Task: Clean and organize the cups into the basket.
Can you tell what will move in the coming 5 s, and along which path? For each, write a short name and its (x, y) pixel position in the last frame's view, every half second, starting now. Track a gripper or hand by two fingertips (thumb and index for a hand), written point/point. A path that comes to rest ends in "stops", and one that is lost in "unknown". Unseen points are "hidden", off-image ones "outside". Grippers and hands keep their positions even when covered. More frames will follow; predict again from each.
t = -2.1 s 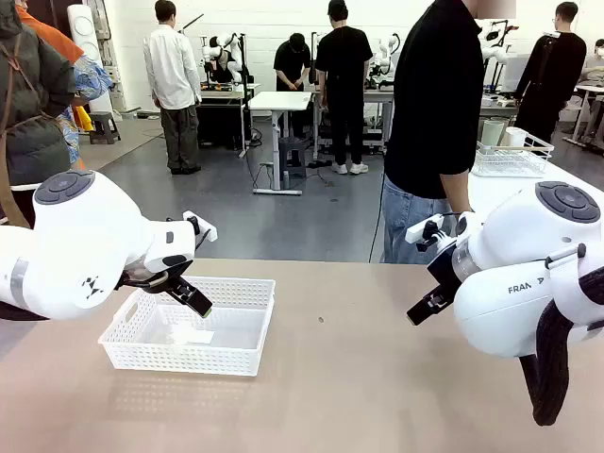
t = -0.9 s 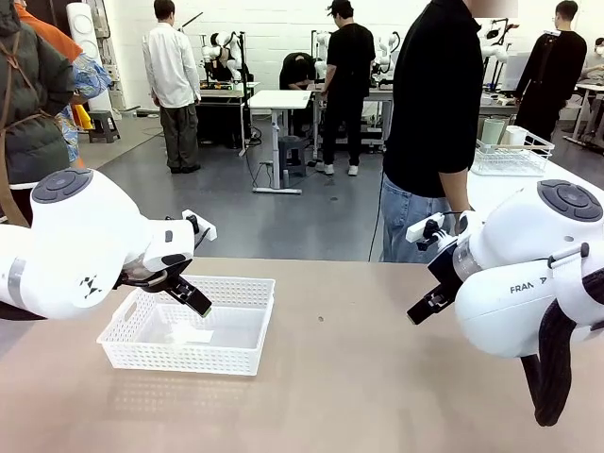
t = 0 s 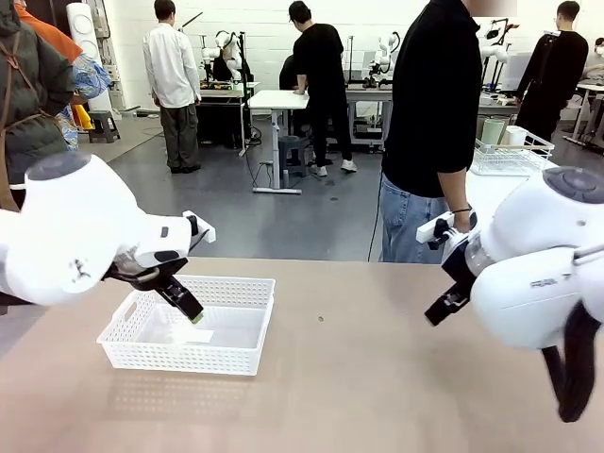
green cup: (491, 136) (491, 136) (491, 136) (491, 134) (498, 119) (505, 109) (510, 108) (514, 106) (510, 109) (500, 113) (491, 113)
blue cloth: hidden hidden hidden (554, 202) (553, 188) (545, 172) (533, 159) (520, 146) (514, 140) (512, 138) (500, 150)
hand on the left: outside outside (494, 117)/(503, 116) (493, 117)/(501, 118) (495, 104)/(503, 105) (500, 95)/(508, 95) (506, 94)/(514, 92) (512, 93)/(520, 90) (504, 94)/(512, 92) (487, 97)/(496, 97) (478, 105)/(486, 104)
hand on the right: (459, 246)/(453, 253) (459, 246)/(450, 253) (513, 208)/(507, 216) (544, 199)/(539, 207) (559, 163)/(556, 171) (557, 129)/(558, 138) (544, 118)/(549, 128) (532, 108)/(540, 118) (515, 102)/(518, 107) (496, 99)/(487, 95) (532, 98)/(533, 106)
robot's left gripper: (199, 318)/(171, 295) (143, 318)/(125, 284) (142, 319)/(124, 285) (102, 277)/(92, 271) (30, 230)/(37, 255) outside outside outside stops
robot's right gripper: (459, 297)/(427, 319) (514, 298)/(482, 333) (513, 300)/(482, 334) (538, 290)/(517, 300) (579, 302)/(601, 287) outside outside stops

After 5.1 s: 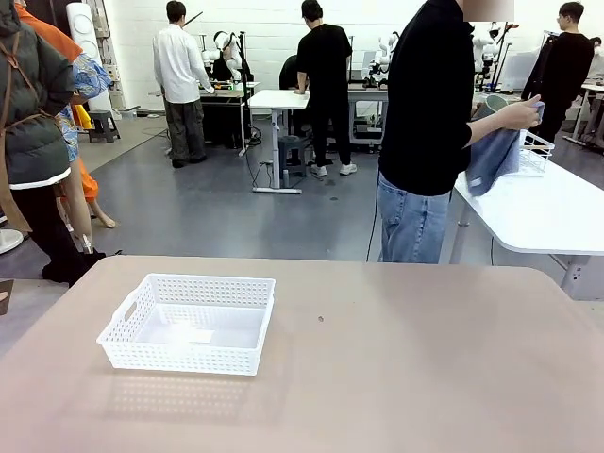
green cup: (489, 113) (487, 128) (506, 178) (510, 267) (459, 321) stops
blue cloth: (497, 153) (499, 158) (502, 161) (501, 165) (491, 169) (476, 168) (462, 166) (458, 165) (458, 164) (470, 163) (483, 163)
hand on the left: (477, 107)/(484, 106) outside outside (505, 134)/(511, 138) (497, 134)/(497, 142) (485, 126)/(488, 134) (472, 119)/(479, 125) (472, 118)/(480, 124) (476, 118)/(483, 124) (479, 119)/(486, 122) (483, 120)/(488, 121)
hand on the right: (539, 97)/(542, 109) (524, 114)/(529, 123) (528, 157)/(532, 169) (522, 230)/(518, 252) (472, 262)/(458, 293) (476, 199)/(470, 221) (480, 136)/(481, 148) (484, 122)/(487, 134) (488, 121)/(491, 133) (498, 124)/(501, 137) (508, 128)/(510, 141)
robot's left gripper: outside outside outside outside outside outside outside (21, 217)/outside (95, 259)/(57, 243) (105, 259)/(67, 245) (107, 264)/(70, 250)
robot's right gripper: outside outside outside outside outside outside outside outside (574, 388)/(595, 416) (576, 381)/(597, 410) (570, 371)/(589, 400)

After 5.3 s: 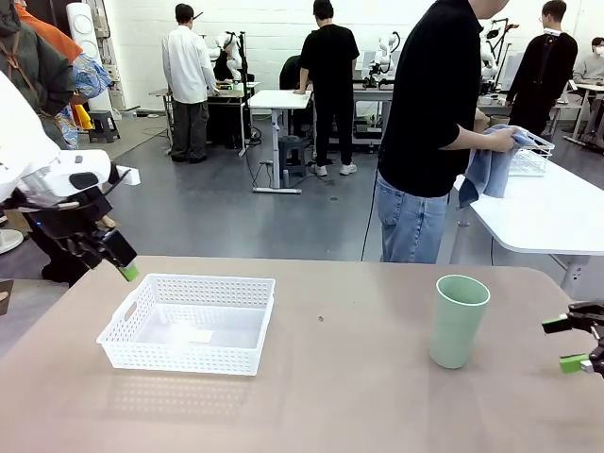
brown cup: (494, 133) (482, 127) (484, 120) (490, 113) (494, 111) (494, 113) (495, 115) (495, 116) (495, 117) (495, 117) hidden
blue cloth: (491, 162) (492, 163) (502, 152) (516, 138) (514, 132) (514, 137) (512, 137) (511, 137) (512, 139) (512, 142) (510, 143)
hand on the left: (485, 121)/(490, 120) outside outside (484, 103)/(492, 100) (482, 106)/(491, 103) (486, 105)/(493, 102) (491, 106)/(500, 101) stops
hand on the right: (514, 130)/(516, 143) (515, 131)/(517, 144) (513, 121)/(517, 132) (509, 107)/(516, 117) (505, 102)/(512, 108) (507, 107)/(519, 111) (508, 111)/(521, 118) (505, 112)/(517, 124) (501, 112)/(510, 126) (504, 105)/(510, 123) (503, 107)/(508, 125)
robot's left gripper: (131, 277)/(98, 265) (156, 270)/(119, 264) (151, 282)/(111, 271) (151, 282)/(111, 272) (143, 294)/(101, 289) (142, 317)/(100, 310) (144, 321)/(103, 313) (144, 321)/(103, 313) (141, 324)/(100, 316) (130, 332)/(88, 325) (129, 346)/(88, 339)
robot's right gripper: (544, 331)/(559, 365) (510, 351)/(530, 390) (500, 356)/(521, 394) (500, 356)/(521, 395) (493, 325)/(506, 362) (478, 318)/(488, 352) (471, 319)/(481, 351) (470, 317)/(478, 347) (469, 316)/(477, 346) (462, 319)/(471, 348) (446, 321)/(456, 350)

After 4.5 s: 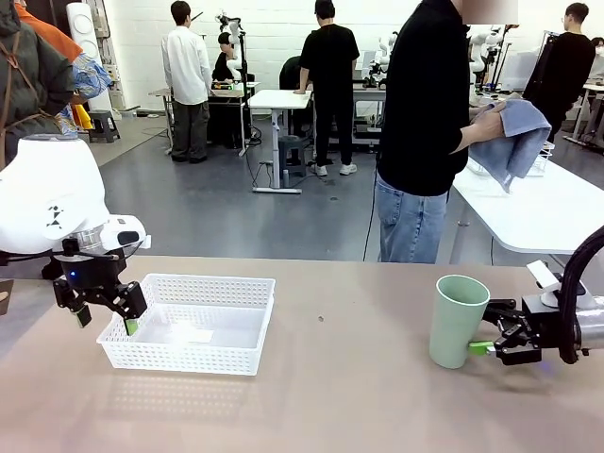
white plastic basket: (192, 325) (192, 325) (192, 325) (193, 325) (193, 326) (196, 330) (211, 323) (246, 312) (275, 311) (293, 314) (296, 315)
green cup: (459, 321) (458, 321) (452, 321) (450, 322) (447, 323) (448, 323) (455, 316) (468, 280) (475, 246) (476, 227) (466, 227)
blue cloth: (512, 142) (510, 143) (511, 139) (511, 140) (511, 141) (511, 145) (509, 141) (504, 138) (500, 135) (507, 136) (510, 143)
hand on the left: (493, 108)/(505, 102) (492, 109)/(503, 104) (492, 109)/(503, 103) (490, 110)/(502, 105) (489, 112)/(500, 107) (490, 112)/(500, 108) (487, 110)/(498, 105) (485, 108)/(495, 102) (484, 105)/(495, 99) (498, 104)/(515, 98) (505, 107)/(524, 106)
hand on the right: (504, 105)/(510, 123) (503, 107)/(508, 125) (504, 104)/(509, 123) (503, 104)/(507, 123) (503, 105)/(505, 124) (504, 109)/(505, 128) (501, 106)/(507, 130) (496, 103)/(505, 128) (491, 103)/(503, 128) (499, 110)/(504, 131) (506, 113)/(510, 131)
robot's left gripper: (130, 332)/(88, 325) (129, 346)/(88, 339) (132, 349)/(91, 340) (115, 353)/(112, 352) (115, 354)/(111, 353) (113, 354)/(111, 354) (120, 350)/(118, 350) (167, 333)/(165, 333) (203, 334)/(201, 334) (222, 336)/(220, 336) (224, 337)/(222, 336)
robot's right gripper: (462, 319)/(471, 348) (446, 321)/(456, 350) (432, 325)/(442, 353) (425, 339)/(427, 345) (425, 334)/(431, 349) (426, 333)/(432, 350) (430, 327)/(438, 351) (446, 292)/(452, 315) (451, 258)/(456, 280) (450, 240)/(454, 262) (451, 240)/(454, 261)

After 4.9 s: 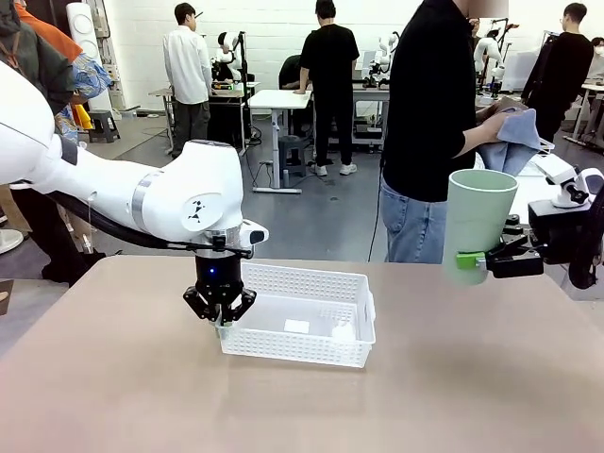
green cup: (478, 226) (422, 234) (367, 243) (356, 258) (357, 275) (354, 281) (349, 280) (339, 288) (330, 296) (322, 305) (324, 314)
robot's right gripper: (451, 241)/(454, 261) (442, 241)/(446, 263) (372, 251)/(371, 278) (373, 280)/(377, 310) (370, 282)/(376, 311) (372, 280)/(377, 309) (366, 281)/(370, 310) (333, 293)/(334, 321) (337, 294)/(337, 321) (339, 309)/(338, 335) (341, 320)/(338, 345)

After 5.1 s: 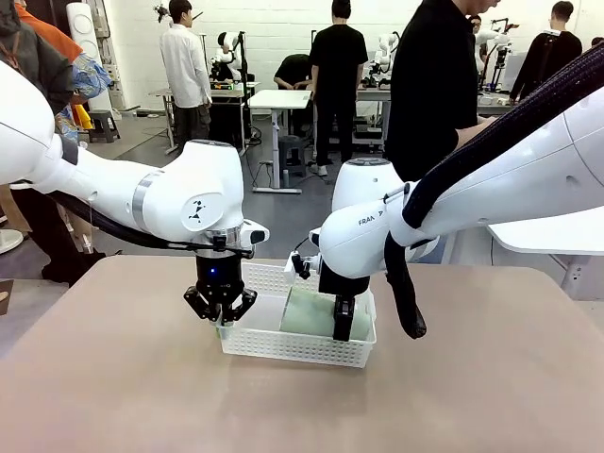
brown cup: hidden hidden hidden hidden hidden hidden (503, 133) (514, 147) (517, 176) (485, 248) (465, 309)
blue cloth: hidden hidden hidden hidden hidden hidden (512, 144) (506, 154) (491, 162) (498, 159) (494, 164)
hand on the left: outside outside outside outside outside outside outside (497, 126)/(508, 124) (494, 132)/(503, 133) (497, 136)/(504, 142) (497, 138)/(503, 144)
hand on the right: (496, 117)/(505, 128) (497, 117)/(506, 128) (498, 117)/(506, 128) outside outside outside (512, 115)/(528, 126) (525, 126)/(543, 138) (526, 149)/(539, 167) (493, 209)/(486, 236) (481, 263)/(462, 284)
robot's right gripper: (341, 319)/(338, 346) (333, 310)/(329, 340) (332, 293)/(327, 325) (363, 245)/(356, 275) (412, 254)/(405, 284) (404, 246)/(398, 276) (428, 199)/(440, 220) (487, 198)/(513, 221) (549, 218)/(563, 240) (589, 214)/(600, 236) (586, 218)/(598, 239)

